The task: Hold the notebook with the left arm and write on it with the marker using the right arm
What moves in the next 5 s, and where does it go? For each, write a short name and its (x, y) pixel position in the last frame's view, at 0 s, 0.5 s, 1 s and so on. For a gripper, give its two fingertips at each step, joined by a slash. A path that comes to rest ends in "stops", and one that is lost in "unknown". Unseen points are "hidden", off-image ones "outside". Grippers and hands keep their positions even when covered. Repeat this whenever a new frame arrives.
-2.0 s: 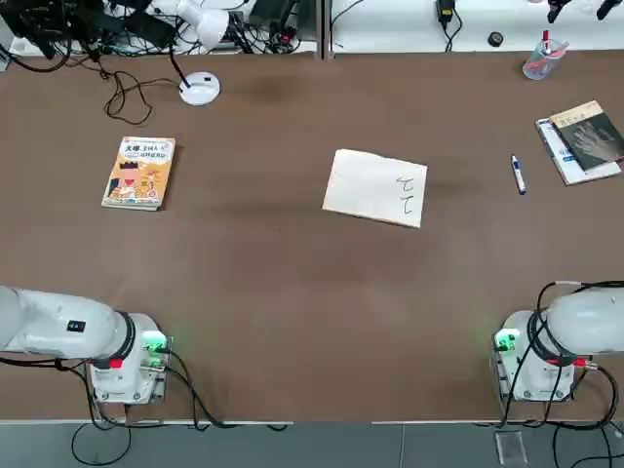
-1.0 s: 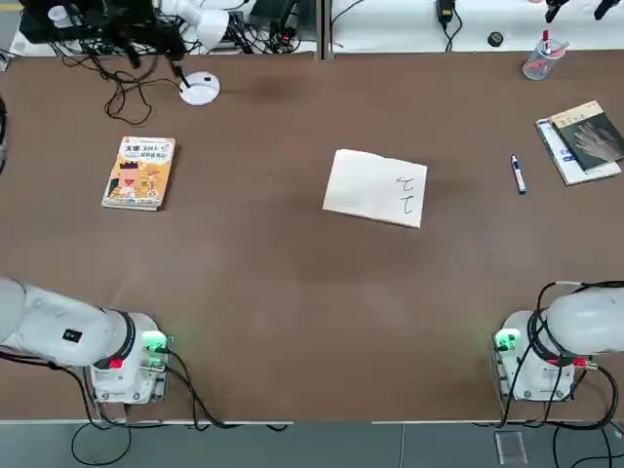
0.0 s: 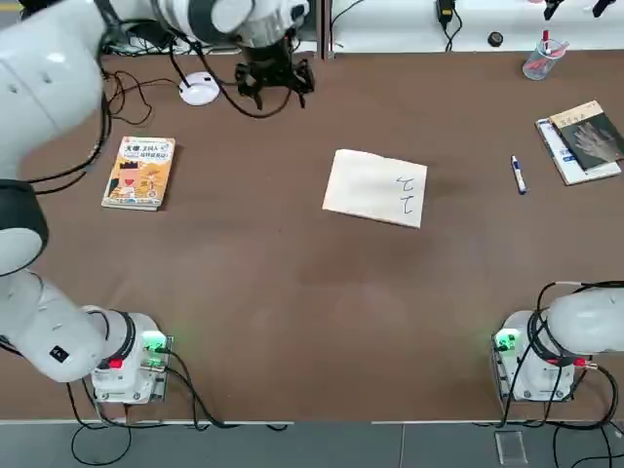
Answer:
left gripper: (260, 109)/(303, 107) (295, 136)/(336, 135) (319, 152)/(356, 154) (327, 160)/(363, 164) (329, 167)/(362, 171) (326, 169)/(357, 175) (318, 165)/(349, 171) stops
right gripper: (547, 20)/(596, 17) (546, 19)/(595, 16) (544, 16)/(593, 13) (544, 16)/(593, 13) (544, 16)/(593, 13) (544, 16)/(593, 13) (540, 16)/(589, 13) (539, 17)/(588, 13) (538, 18)/(586, 14) (537, 21)/(585, 17) (536, 23)/(583, 19)

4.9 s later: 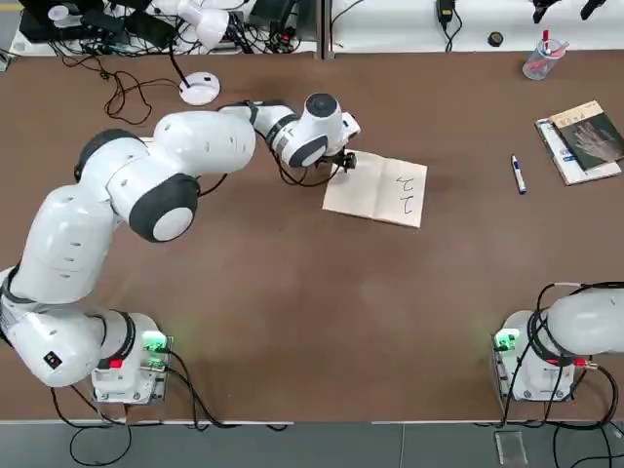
right gripper: (536, 22)/(583, 19) (535, 23)/(582, 19) (534, 23)/(581, 19) (533, 25)/(580, 22) (536, 38)/(579, 32) (552, 60)/(563, 54) (544, 91)/(547, 83) (529, 122)/(532, 114) (515, 154)/(518, 145) (514, 163)/(517, 154) (512, 171)/(516, 162)

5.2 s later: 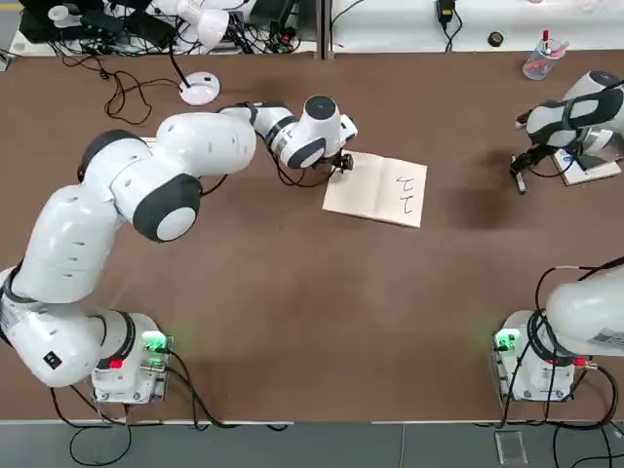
blue and white marker: (519, 175) (519, 175) (519, 175) (519, 175) (519, 175) (519, 175) (520, 174) (521, 174) (523, 174) (517, 174) (495, 173)
right gripper: (512, 175)/(516, 166) (510, 176)/(515, 168) (510, 176)/(515, 169) (510, 176)/(515, 169) (510, 176)/(515, 169) (509, 178)/(514, 171) (512, 177)/(516, 170) (514, 176)/(519, 169) (517, 175)/(522, 169) (512, 175)/(519, 171) (491, 173)/(498, 171)

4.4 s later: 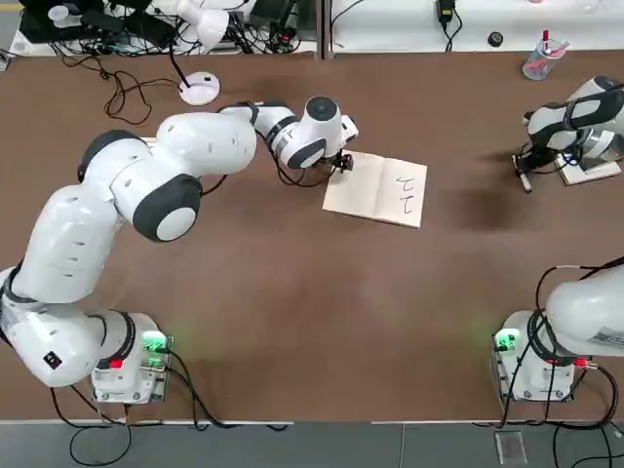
blue and white marker: (522, 174) (499, 175) (478, 166) (444, 158) (417, 156) (403, 168) (397, 177) (393, 180) (389, 186) (391, 194) (389, 200)
right gripper: (517, 175)/(523, 171) (495, 175)/(502, 172) (474, 165)/(481, 167) (438, 155)/(444, 161) (412, 152)/(416, 159) (399, 164)/(402, 172) (393, 174)/(396, 182) (389, 178)/(392, 186) (385, 184)/(387, 193) (387, 192)/(389, 200) (386, 197)/(388, 205)

